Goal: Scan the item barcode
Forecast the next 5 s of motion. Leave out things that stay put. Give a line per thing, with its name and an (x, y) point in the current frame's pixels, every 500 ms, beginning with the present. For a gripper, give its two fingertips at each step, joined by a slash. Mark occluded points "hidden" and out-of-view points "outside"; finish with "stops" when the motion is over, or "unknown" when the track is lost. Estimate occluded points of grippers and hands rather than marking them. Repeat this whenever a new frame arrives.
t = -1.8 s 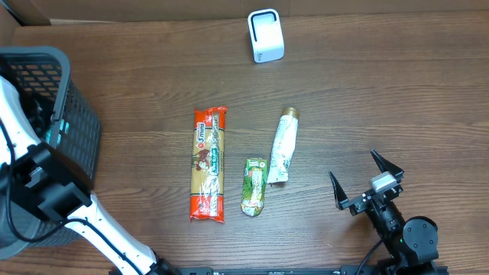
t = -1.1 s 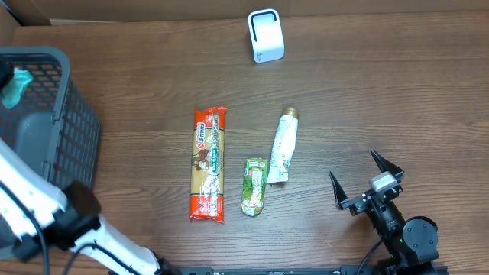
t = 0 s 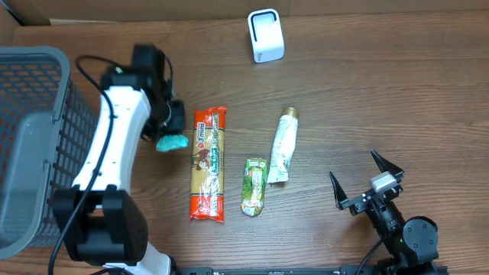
small teal packet: (171, 141) (176, 169) (172, 165) stops
left gripper: (166, 139)/(180, 137) (171, 164)/(187, 161) (170, 149)/(188, 134) (177, 135)/(176, 100) (183, 147)/(186, 112) (189, 148)/(193, 113) (195, 148)/(200, 113) (200, 145)/(206, 111) (199, 141)/(206, 106) (201, 138)/(207, 105) (204, 136)/(210, 106)

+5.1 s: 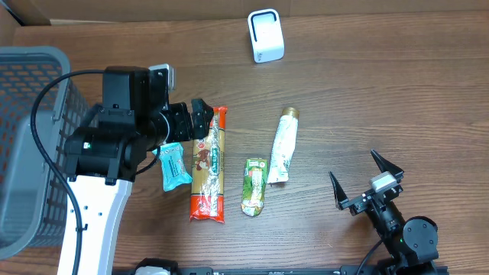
white tube with gold cap: (283, 147) (283, 147) (283, 147) (283, 147) (283, 147) (283, 147) (283, 147) (283, 147) (285, 147) (297, 135) (307, 111)
left gripper: (204, 136)/(211, 106) (193, 163)/(200, 127) (170, 214)/(176, 162) (170, 221)/(176, 171) stops
right gripper: (330, 172)/(371, 150) (329, 172)/(371, 150) (325, 173)/(366, 145) (294, 155)/(317, 145) (275, 144)/(293, 145) (272, 142)/(292, 146) (273, 144)/(292, 149) (276, 149)/(291, 151) (281, 148)/(292, 149) (293, 136)/(303, 137) (302, 113)/(311, 116)

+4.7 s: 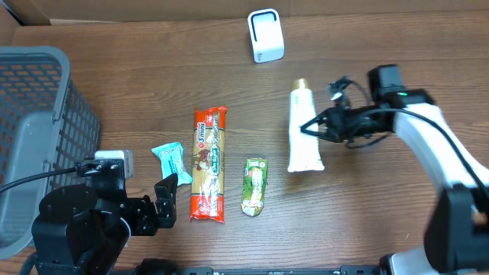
white tube with gold cap: (304, 128) (308, 100) (313, 73) hidden (297, 22) (291, 26) (287, 29) hidden (392, 128) (403, 139) (406, 140)
right gripper: (300, 128)/(309, 131) (304, 103)/(312, 106) (307, 78)/(315, 81) (287, 19)/(298, 14) (289, 23)/(300, 18) (285, 27)/(295, 22) (280, 34)/(290, 28) (299, 65)/(310, 61) (361, 107)/(373, 109) (377, 126)/(397, 132) (315, 130)/(335, 135)

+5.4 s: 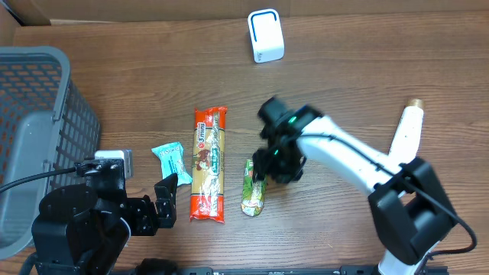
green pouch: (254, 186) (254, 186) (272, 157) (278, 151) (280, 151) (275, 141) (285, 118) (301, 85) hidden (284, 16) (285, 18)
right gripper: (253, 179)/(270, 179) (244, 192)/(264, 196) (265, 161)/(281, 158) (277, 157)/(289, 154) (279, 163)/(291, 159) (278, 155)/(287, 153) (288, 136)/(295, 138) (300, 104)/(307, 107) (288, 35)/(298, 32) (281, 21)/(292, 17) (280, 22)/(291, 18)

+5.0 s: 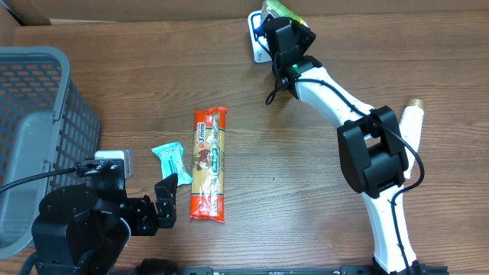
green pouch: (285, 18) (274, 26) (322, 67) (370, 109) (381, 118) stops
spaghetti pack with red ends: (208, 164) (208, 164) (208, 164) (208, 164) (208, 164) (208, 164) (208, 164) (207, 165) (216, 165) (267, 162) (268, 172)
right gripper: (280, 22)/(291, 18) (270, 31)/(281, 27) (318, 72)/(329, 71) (366, 113)/(377, 115) (368, 107)/(384, 113) (320, 109)/(338, 116) (216, 138)/(228, 143) (210, 152)/(224, 153) (215, 157)/(230, 156) (257, 163)/(273, 158) (253, 182)/(272, 175)

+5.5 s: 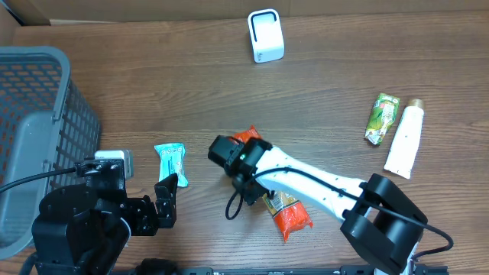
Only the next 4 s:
spaghetti pack with red ends: (269, 183) (269, 183) (269, 183) (271, 181) (288, 144) (289, 129) (289, 128) (290, 128) (278, 122)
right gripper: (249, 200)/(271, 191) (264, 178)/(291, 171) (251, 191)/(283, 181) (266, 218)/(296, 204) (303, 166)/(324, 165) (290, 122)/(314, 133) (266, 125)/(293, 143) (258, 137)/(281, 153) (260, 141)/(280, 150)

